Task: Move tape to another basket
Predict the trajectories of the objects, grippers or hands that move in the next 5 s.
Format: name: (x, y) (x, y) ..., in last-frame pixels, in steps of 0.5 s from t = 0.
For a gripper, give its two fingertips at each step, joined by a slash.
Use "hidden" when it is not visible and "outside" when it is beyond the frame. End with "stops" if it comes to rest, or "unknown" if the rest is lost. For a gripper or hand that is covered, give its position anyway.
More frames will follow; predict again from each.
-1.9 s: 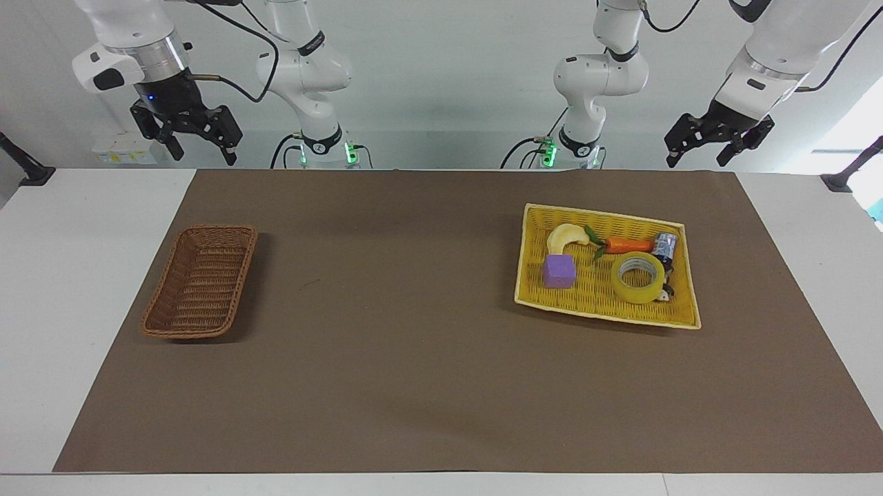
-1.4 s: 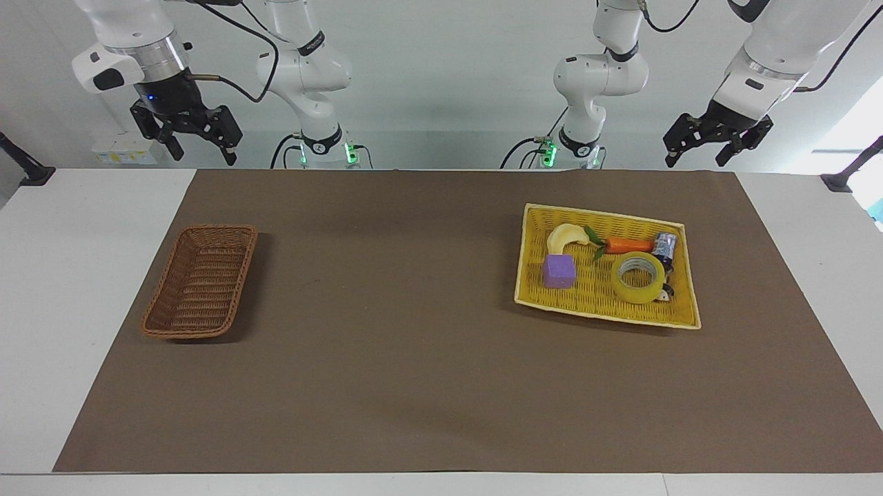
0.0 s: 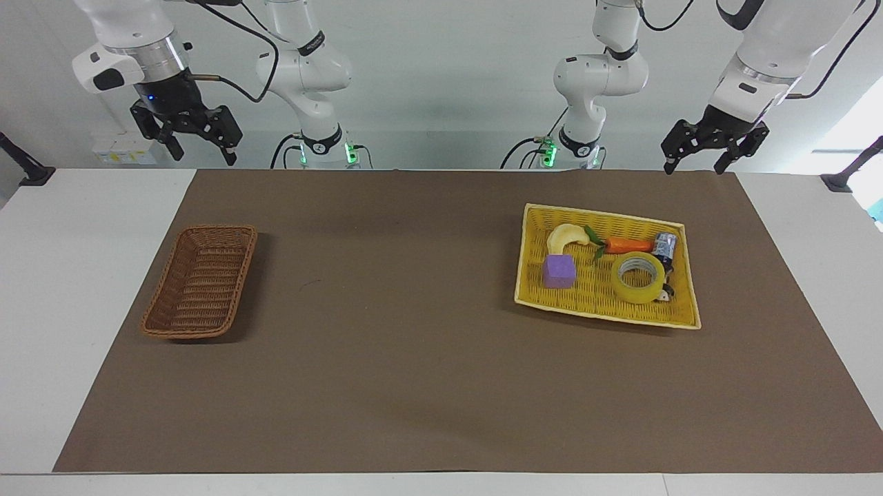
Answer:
yellow tape roll: (637, 277) (637, 277) (637, 277) (637, 277) (637, 277) (641, 271) (648, 261) (651, 236) (612, 201) (559, 190) (453, 190)
robot's left gripper: (670, 172)/(716, 171) (663, 189)/(708, 189) (650, 225)/(692, 225) (646, 253)/(681, 253) (635, 272)/(661, 272) (646, 277)/(655, 277) (665, 261)/(675, 261) (680, 224)/(690, 223) (612, 206)/(620, 209) (527, 204)/(534, 208) (460, 202)/(467, 207)
robot's right gripper: (181, 157)/(231, 162) (181, 157)/(231, 162) (181, 157)/(231, 162) (181, 157)/(231, 162) (181, 157)/(231, 162) (181, 157)/(231, 162) (181, 157)/(231, 162) (181, 157)/(231, 162) (181, 156)/(230, 160) (210, 160)/(260, 160) (290, 170)/(334, 160)

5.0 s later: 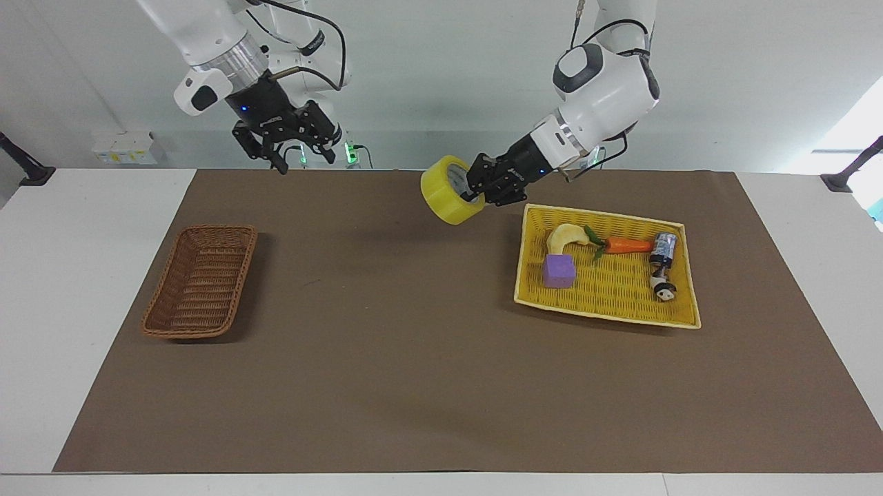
yellow tape roll: (453, 190) (422, 187) (402, 179) (395, 181) (392, 187) (365, 201) (295, 212) (219, 236) (200, 258) (193, 272) (203, 281)
robot's left gripper: (460, 202)/(467, 207) (430, 197)/(437, 202) (409, 186)/(418, 191) (408, 195)/(416, 200) (400, 199)/(410, 204) (410, 182)/(440, 203) (507, 222)/(538, 230) (598, 249)/(634, 248) (672, 210)/(719, 211) (683, 180)/(733, 179) (684, 180)/(731, 180)
robot's right gripper: (291, 170)/(334, 160) (359, 187)/(400, 172) (368, 191)/(406, 175) (364, 195)/(397, 179) (366, 194)/(389, 182) (342, 199)/(363, 190) (237, 202)/(255, 194) (192, 234)/(208, 226) (177, 256)/(193, 248) (171, 267)/(186, 259) (187, 279)/(201, 271)

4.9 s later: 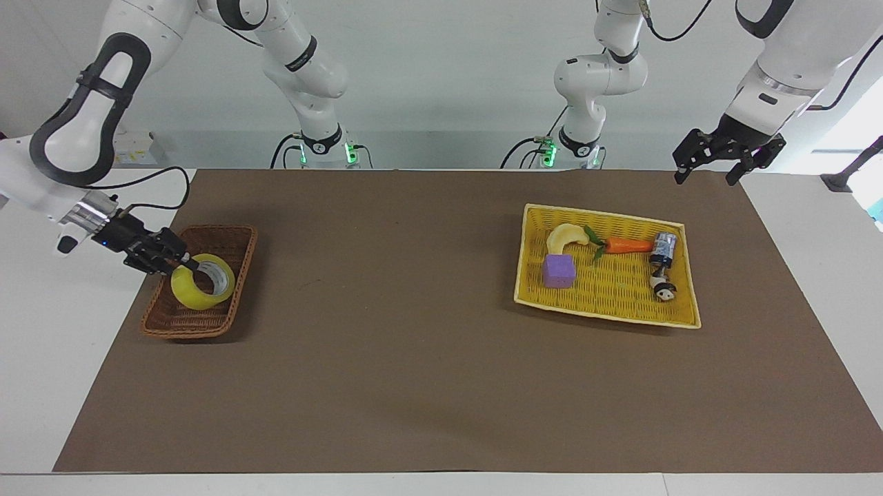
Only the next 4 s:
yellow tape roll: (203, 281) (204, 283) (192, 291) stops
robot's right gripper: (181, 276)/(195, 268) (185, 279)/(199, 271) (155, 290)/(183, 277) (134, 296)/(176, 292) (171, 255)/(217, 263) (192, 171)/(239, 179) (204, 169)/(250, 175) (204, 169)/(250, 175) (211, 167)/(257, 173)

